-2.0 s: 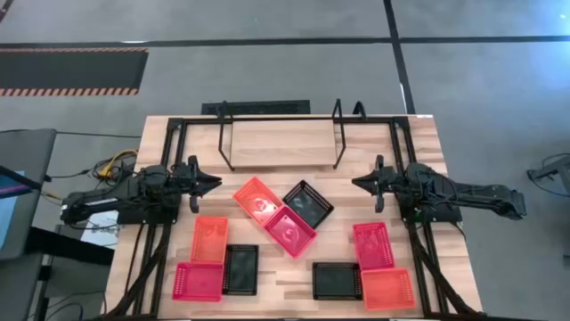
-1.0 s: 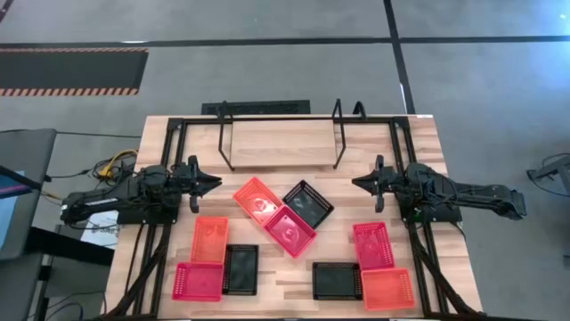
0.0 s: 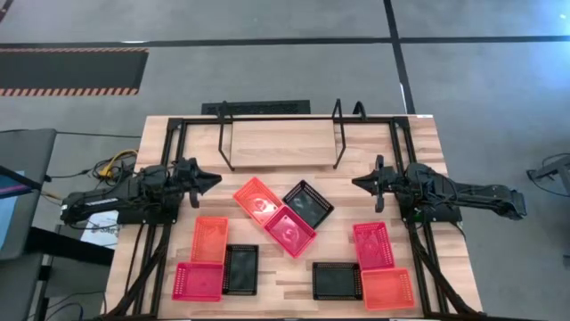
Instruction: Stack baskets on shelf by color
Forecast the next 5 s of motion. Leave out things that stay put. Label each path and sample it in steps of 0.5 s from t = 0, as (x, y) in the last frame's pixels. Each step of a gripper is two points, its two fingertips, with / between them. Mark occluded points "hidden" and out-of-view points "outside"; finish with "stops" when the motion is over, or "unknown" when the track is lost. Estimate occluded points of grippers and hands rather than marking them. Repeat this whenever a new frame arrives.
orange plastic basket: (258, 201) (258, 201) (258, 201) (258, 201) (258, 201) (258, 201) (258, 201) (258, 201) (258, 201) (257, 201) (264, 185)
robot's left gripper: (222, 178)/(222, 180) (220, 172)/(221, 173) (220, 170)/(221, 172) (220, 170)/(221, 172) (219, 167)/(219, 167) (218, 175)/(218, 175) (247, 194)/(247, 194) (264, 180)/(267, 190) (266, 185)/(263, 195) (265, 184)/(261, 193) (264, 176)/(264, 176)
robot's right gripper: (351, 183)/(352, 181) (351, 183)/(352, 180) (352, 180)/(352, 178) (352, 179)/(352, 178) (354, 175)/(354, 173) (355, 169)/(355, 168) (356, 164)/(356, 163) (360, 165)/(359, 162) (369, 166)/(366, 162) stops

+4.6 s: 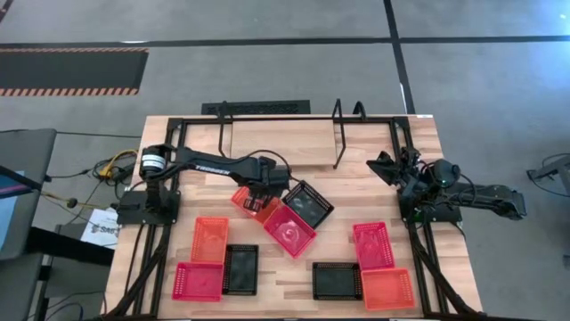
orange plastic basket: (256, 202) (267, 175) (278, 136) (255, 126) (249, 134) (265, 139) (286, 138) (283, 146) (277, 136) stops
black plastic basket: (308, 204) (313, 204) (320, 203) stops
robot's left gripper: (263, 184)/(261, 189) (273, 162)/(273, 162) (261, 130)/(261, 130) (225, 115)/(225, 115) (236, 140)/(236, 140) (253, 148)/(253, 148) (273, 141)/(273, 141) (268, 153)/(268, 153) (263, 142)/(263, 142) (259, 142)/(259, 142) (258, 141)/(263, 141)

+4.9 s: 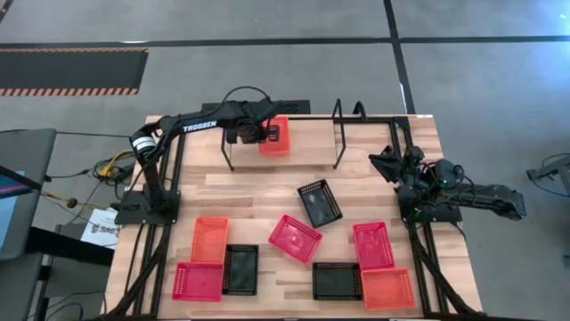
black plastic basket: (320, 203) (320, 203) (320, 203) (320, 203) (320, 203) (319, 203) (313, 202) (302, 199) (297, 136) (313, 127) (292, 134)
robot's left gripper: (257, 141)/(261, 141) (272, 129)/(279, 130) (278, 121)/(286, 126) (261, 140)/(269, 146) (263, 145)/(270, 151) stops
robot's right gripper: (371, 160)/(369, 155) (371, 160)/(369, 156) (361, 163)/(361, 162) (365, 186)/(366, 186) (346, 198)/(348, 194) (332, 207)/(338, 199) (329, 210)/(333, 205) (314, 192)/(314, 192) (314, 132)/(314, 132) (329, 128)/(329, 127) (301, 127)/(301, 127)

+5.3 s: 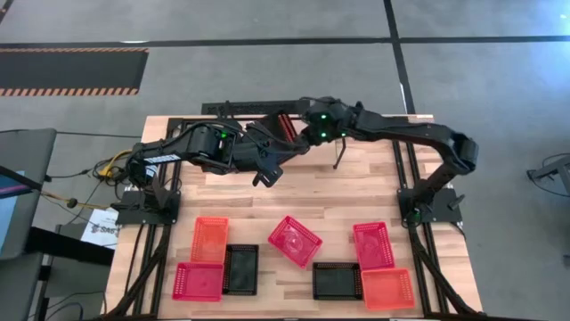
black plastic basket: (279, 138) (276, 138) (288, 133) (302, 131) (300, 130) (311, 132) (319, 134) (321, 138) (316, 138) (312, 138) (309, 138)
wooden shelf with black frame: (282, 142) (282, 142) (282, 142) (294, 142) (297, 142) (297, 142) (297, 142) (299, 142) (296, 141) (292, 141) (290, 142)
robot's right gripper: (291, 141)/(291, 141) (289, 140)/(289, 140) (298, 134)/(298, 134) (316, 137)/(316, 137) (311, 137)/(311, 137) (323, 138)/(323, 138) (332, 140)/(332, 140) (333, 142)/(335, 142) (329, 139)/(332, 138) (322, 136)/(325, 135) (318, 142)/(321, 141)

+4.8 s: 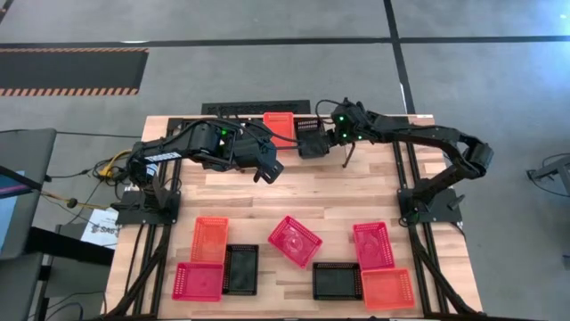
robot's right gripper: (321, 139)/(324, 138) (312, 142)/(315, 142) (301, 148)/(302, 147) (289, 149)/(289, 149) (307, 141)/(307, 141) (303, 152)/(303, 152) (313, 148)/(313, 148) (318, 147)/(318, 147) (315, 134)/(315, 134) (321, 128)/(321, 128) (321, 131)/(321, 131)

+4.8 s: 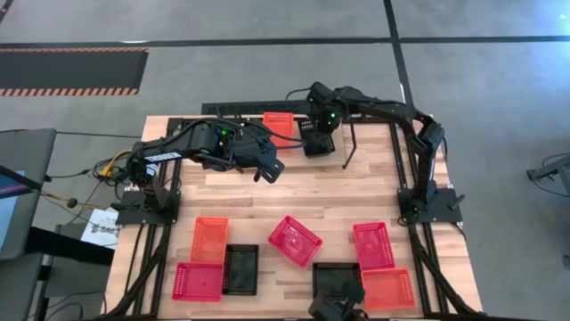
robot's right gripper: (323, 131)/(323, 131) (313, 132)/(313, 132) (298, 123)/(298, 123) (305, 121)/(305, 121) (318, 130)/(318, 130) (317, 142)/(317, 142) (321, 132)/(321, 132) (321, 133)/(321, 133) (304, 135)/(304, 135) (288, 139)/(288, 139) (282, 142)/(282, 142)

